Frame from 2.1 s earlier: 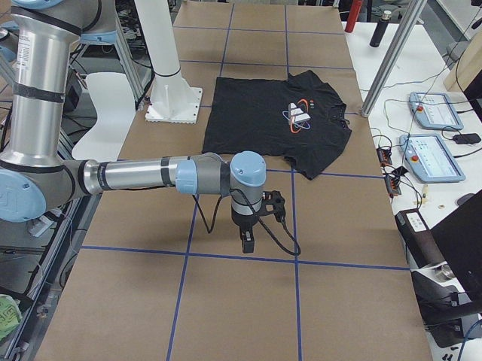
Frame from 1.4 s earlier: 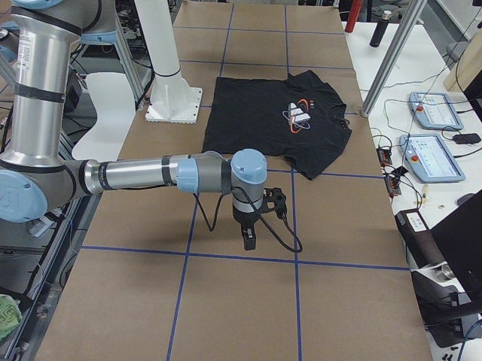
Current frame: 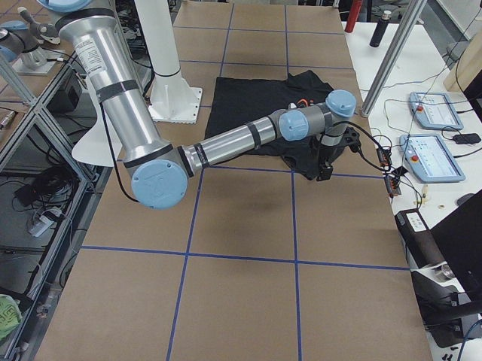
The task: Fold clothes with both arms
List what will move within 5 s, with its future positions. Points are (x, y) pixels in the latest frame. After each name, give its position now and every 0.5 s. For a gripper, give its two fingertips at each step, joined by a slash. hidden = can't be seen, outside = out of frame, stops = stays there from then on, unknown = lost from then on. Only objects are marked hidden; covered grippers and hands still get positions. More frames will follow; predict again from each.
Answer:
robot's left gripper: outside outside/(299, 5) stops
robot's right gripper: (311, 161)/(318, 181) (321, 159)/(325, 177) (318, 163)/(321, 181) (314, 168)/(316, 182) (312, 171)/(314, 182) (312, 176)/(313, 178) (318, 170)/(318, 170) (323, 146)/(324, 146) (323, 127)/(323, 128) (318, 122)/(318, 123) (319, 119)/(319, 119)

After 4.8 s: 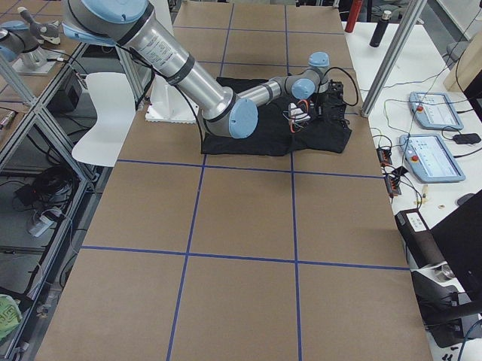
robot's left gripper: (305, 2)/(298, 7) (305, 2)/(298, 7) (305, 13)/(298, 17) (312, 32)/(308, 37) (314, 54)/(311, 60) (314, 64)/(311, 71) (313, 68)/(311, 73) stops
robot's right gripper: (319, 119)/(319, 119) (319, 117)/(319, 120) (318, 108)/(319, 119) (309, 115)/(312, 128) (297, 138)/(301, 154) (292, 148)/(298, 164) stops

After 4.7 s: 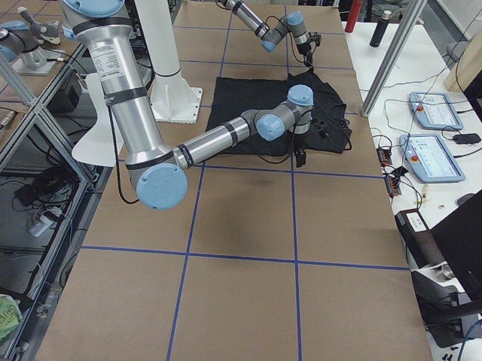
robot's left gripper: (312, 71)/(312, 71) (317, 72)/(317, 72) (316, 81)/(316, 81) (309, 92)/(309, 92) (311, 95)/(311, 95) (311, 91)/(312, 95) (297, 80)/(297, 85) (272, 67)/(270, 71) (245, 67)/(243, 71) (227, 73)/(225, 78) (221, 77)/(219, 81)
robot's right gripper: (293, 150)/(299, 166) (294, 149)/(299, 166) (293, 149)/(299, 165) (293, 149)/(299, 165) (293, 149)/(298, 166) (293, 150)/(298, 166) (283, 143)/(286, 160) (254, 134)/(254, 151) (222, 132)/(220, 147) (209, 132)/(206, 146) (209, 131)/(205, 146)

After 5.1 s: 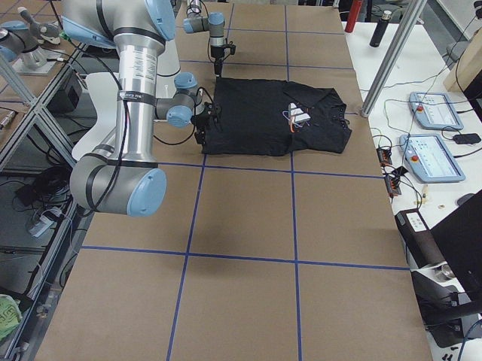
black printed T-shirt: (275, 118) (275, 118) (275, 118) (275, 118) (275, 117) (275, 117) (274, 117) (274, 117) (274, 117) (270, 115) (261, 110)
robot's left gripper: (220, 78)/(218, 81) (219, 78)/(218, 81) (219, 79)/(218, 81) (218, 79)/(218, 79) (218, 78)/(218, 78) (218, 78)/(218, 78) (218, 77)/(218, 77) (218, 76)/(218, 76) (218, 76)/(218, 76) (217, 74)/(217, 74) (210, 62)/(210, 62)
robot's right gripper: (209, 131)/(205, 146) (209, 131)/(205, 146) (209, 131)/(205, 146) (208, 131)/(205, 146) (208, 134)/(205, 148) (210, 139)/(207, 154) (209, 145)/(207, 158) (207, 149)/(205, 156) (205, 150)/(204, 154) (203, 148)/(203, 149) (198, 135)/(197, 135)

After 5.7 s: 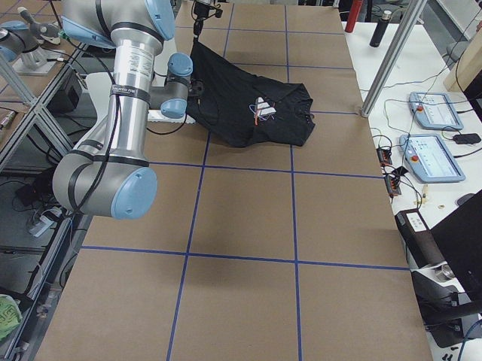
black printed T-shirt: (248, 103) (253, 105) (258, 106) (263, 107) (266, 108) (268, 109) (270, 110) (271, 111) stops
robot's left gripper: (196, 44)/(196, 44) (201, 40)/(201, 40) (225, 43)/(225, 43) (245, 41)/(245, 41) (262, 43)/(262, 43) (278, 51)/(278, 51) (290, 62)/(290, 62) (298, 71)/(298, 71) (299, 74)/(299, 74) stops
robot's right gripper: (174, 104)/(174, 104) (183, 106)/(183, 106) (204, 115)/(204, 116) (227, 120)/(227, 121) (248, 117)/(248, 117) (272, 120)/(272, 120) (288, 124)/(288, 125) (294, 133)/(294, 134) (293, 140)/(293, 140) (293, 144)/(293, 144) (295, 146)/(295, 146)

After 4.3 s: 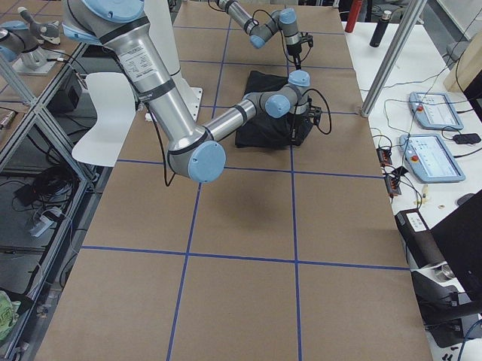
robot's left gripper: (300, 74)/(300, 74) (300, 74)/(300, 74) (301, 73)/(301, 73) (303, 67)/(302, 72) (291, 58)/(288, 64) (265, 63)/(262, 67) (252, 71)/(249, 74) (251, 74)/(248, 76) stops
robot's right gripper: (293, 142)/(293, 143) (294, 146)/(294, 146) (295, 147)/(295, 148) (298, 146)/(298, 151) (298, 133)/(298, 147) (295, 129)/(295, 143) stops

